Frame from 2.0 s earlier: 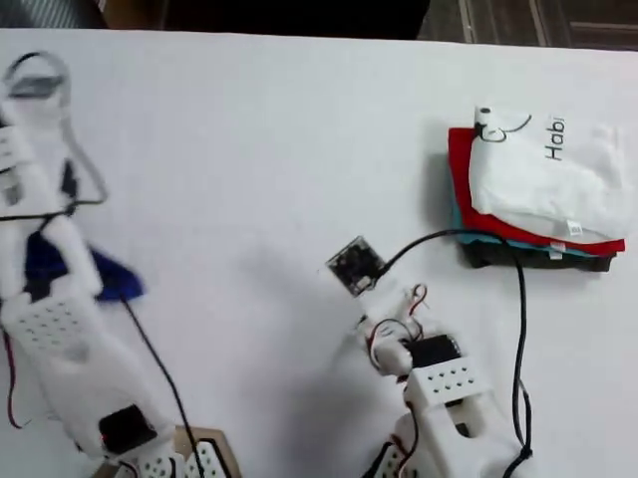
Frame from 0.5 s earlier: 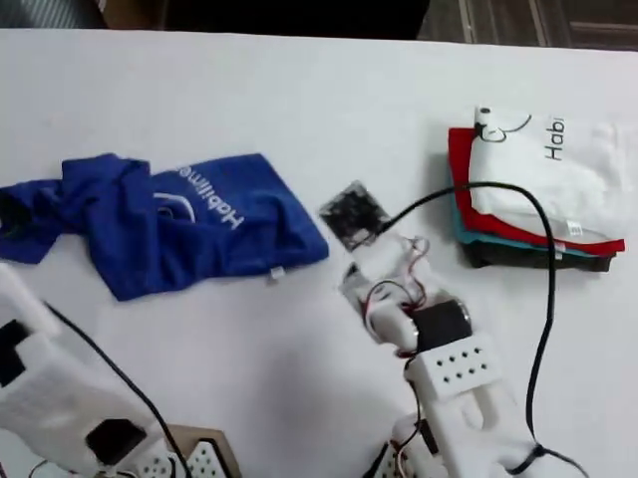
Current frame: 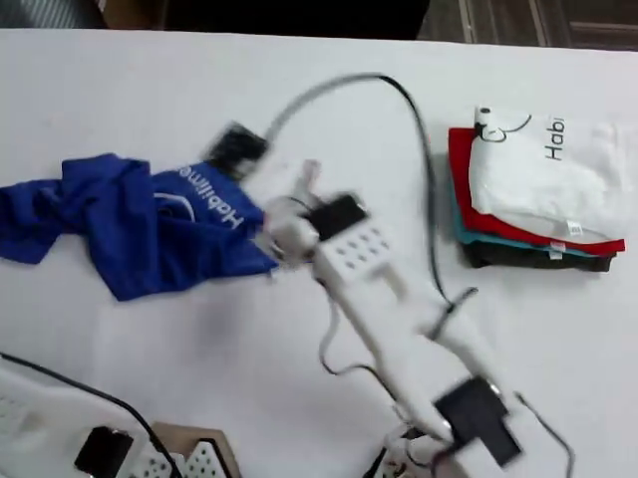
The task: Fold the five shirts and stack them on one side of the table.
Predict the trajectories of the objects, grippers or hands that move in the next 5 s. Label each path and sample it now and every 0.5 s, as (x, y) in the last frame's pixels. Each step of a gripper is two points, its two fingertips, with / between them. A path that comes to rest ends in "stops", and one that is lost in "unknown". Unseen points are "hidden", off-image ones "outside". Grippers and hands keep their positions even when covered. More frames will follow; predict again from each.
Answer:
blue printed T-shirt: (171, 223) (171, 223) (171, 221) (169, 210) (196, 202) (243, 195) (280, 190) (279, 192) (277, 194) (277, 194) (279, 185)
left gripper: outside outside outside outside outside outside (183, 206)/(205, 224) (183, 205)/(207, 231) (182, 204)/(208, 238) (172, 204)/(197, 243) (202, 219)/(228, 266)
right gripper: (259, 249)/(275, 230) (128, 280)/(142, 249) (124, 297)/(132, 288) (179, 221)/(186, 215) (250, 181)/(257, 176) (331, 165)/(338, 160) (389, 155)/(397, 149) (355, 165)/(371, 157) (321, 176)/(344, 165) (332, 154)/(340, 150) (300, 96)/(307, 91)

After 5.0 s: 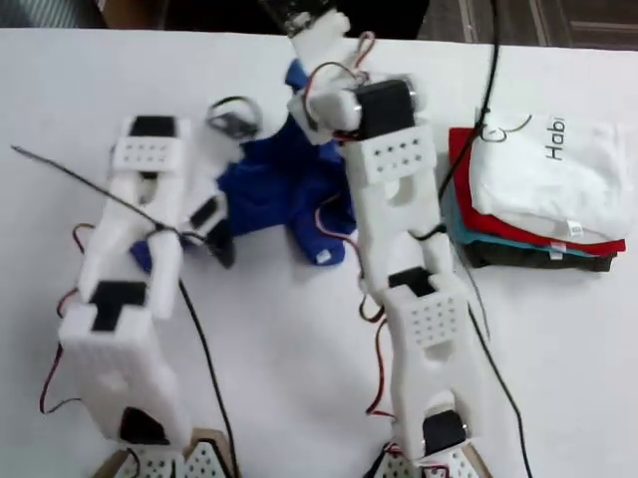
blue printed T-shirt: (279, 185) (287, 166) (280, 165) (280, 165) (277, 165) (273, 164) (269, 189) (247, 262) (257, 261) (253, 264) (243, 262)
left gripper: (202, 219)/(228, 266) (271, 239)/(290, 287) (304, 249)/(336, 270) (320, 247)/(344, 243) (266, 229)/(283, 228) (212, 211)/(223, 214) (169, 213)/(176, 218) (157, 290)/(162, 295) (152, 290)/(158, 296) (150, 280)/(159, 286) (143, 267)/(154, 272)
right gripper: (300, 96)/(307, 91) (394, 70)/(401, 66) (410, 66)/(417, 62) (410, 66)/(417, 62) (414, 63)/(421, 59) (418, 60)/(426, 56) (407, 108)/(415, 103) (370, 262)/(378, 257) (367, 277)/(387, 261) (378, 260)/(396, 241) (353, 326)/(362, 295)

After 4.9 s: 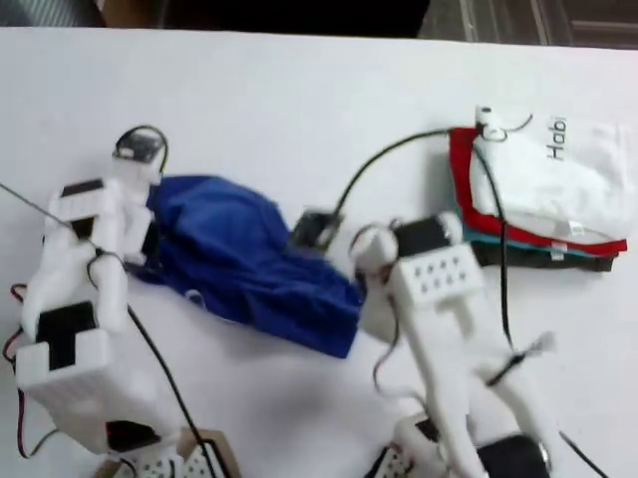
blue printed T-shirt: (243, 263) (240, 259) (231, 251) (228, 247) (231, 249) (233, 247) (238, 246) (249, 241) (266, 204) (282, 174) (297, 180)
left gripper: (143, 267)/(154, 272) (143, 266)/(154, 271) (143, 266)/(154, 271) (143, 266)/(154, 271) (143, 266)/(154, 271) (143, 266)/(154, 271) (143, 265)/(154, 269) (148, 249)/(158, 254) (157, 197)/(164, 203) (165, 161)/(171, 168) (178, 198)/(184, 205)
right gripper: (364, 317)/(371, 289) (312, 363)/(325, 321) (304, 347)/(318, 308) (315, 318)/(325, 296) (325, 325)/(332, 309) (332, 305)/(338, 297) (349, 278)/(355, 270) (360, 239)/(367, 231) (392, 160)/(399, 153) (419, 93)/(427, 87) (423, 86)/(431, 81)

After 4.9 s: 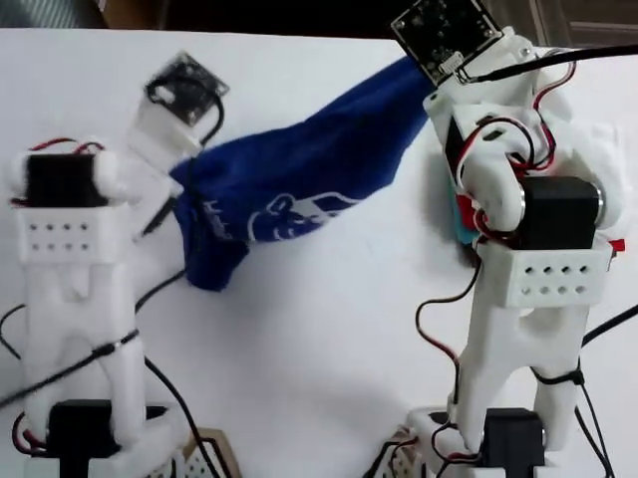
blue printed T-shirt: (292, 174) (316, 204) (315, 206) (314, 209) (313, 210) (314, 210) (314, 210) (314, 210) (303, 207) (287, 196) (292, 187)
left gripper: (173, 181)/(179, 188) (196, 266)/(203, 272) (191, 260)/(203, 271) (186, 254)/(203, 270) (184, 253)/(203, 271) (185, 257)/(203, 275) (185, 262)/(203, 279) (194, 273)/(202, 281) (184, 237)/(192, 243) (147, 211)/(154, 217) (114, 211)/(124, 226)
right gripper: (427, 80)/(435, 75) (409, 112)/(416, 106) (405, 119)/(412, 113) (402, 126)/(409, 120) (400, 130)/(407, 124) (400, 130)/(407, 124) (400, 130)/(407, 124) (400, 130)/(407, 124) (412, 121)/(419, 115) (427, 100)/(436, 94) (446, 79)/(455, 74)

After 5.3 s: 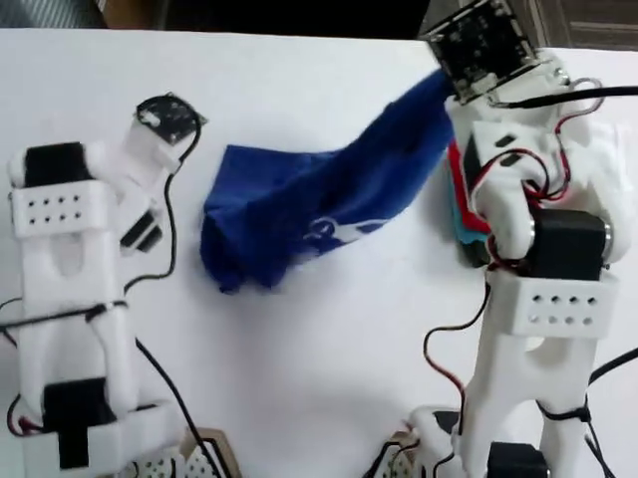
blue printed T-shirt: (324, 194) (328, 196) (332, 198) (333, 199) (331, 199) (330, 199) (328, 199) (322, 200) (323, 198) (339, 241) (346, 344)
left gripper: (137, 219)/(153, 246) (192, 239)/(208, 267) (247, 259)/(263, 288) (276, 269)/(292, 298) (286, 273)/(305, 301) (297, 277)/(317, 304) (302, 280)/(315, 295) (263, 246)/(271, 253) (161, 213)/(169, 217) (54, 230)/(64, 233) (22, 263)/(33, 268)
right gripper: (454, 85)/(463, 80) (454, 92)/(463, 86) (455, 99)/(463, 93) (455, 102)/(463, 96) (455, 103)/(462, 97) (454, 103)/(462, 97) (453, 105)/(461, 99) (438, 104)/(446, 98) (452, 85)/(462, 78) (535, 132)/(549, 124) (618, 291)/(635, 284)

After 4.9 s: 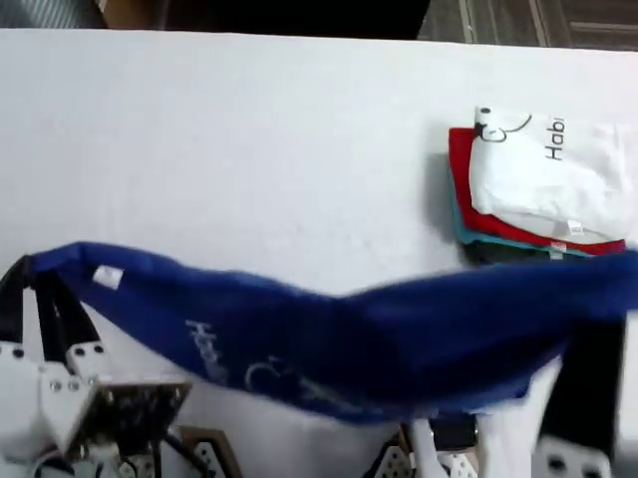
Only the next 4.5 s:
blue printed T-shirt: (349, 337) (334, 372) (294, 249) (281, 221) (280, 204) (290, 215) (297, 228) (301, 244) (302, 249) (303, 253)
left gripper: (26, 259)/(37, 264) (4, 280)/(17, 286) (28, 163)/(39, 168) (51, 105)/(62, 109) (80, 81)/(89, 85) (120, 127)/(127, 132) (141, 175)/(148, 181) (149, 224)/(157, 230) (149, 244)/(157, 249) (151, 271)/(159, 276)
right gripper: (617, 280)/(634, 272) (620, 337)/(636, 331) (485, 51)/(497, 42) (412, 45)/(422, 38) (382, 33)/(391, 28) (388, 51)/(396, 46) (392, 89)/(400, 84) (395, 140)/(403, 134) (403, 210)/(411, 204) (420, 246)/(428, 240)

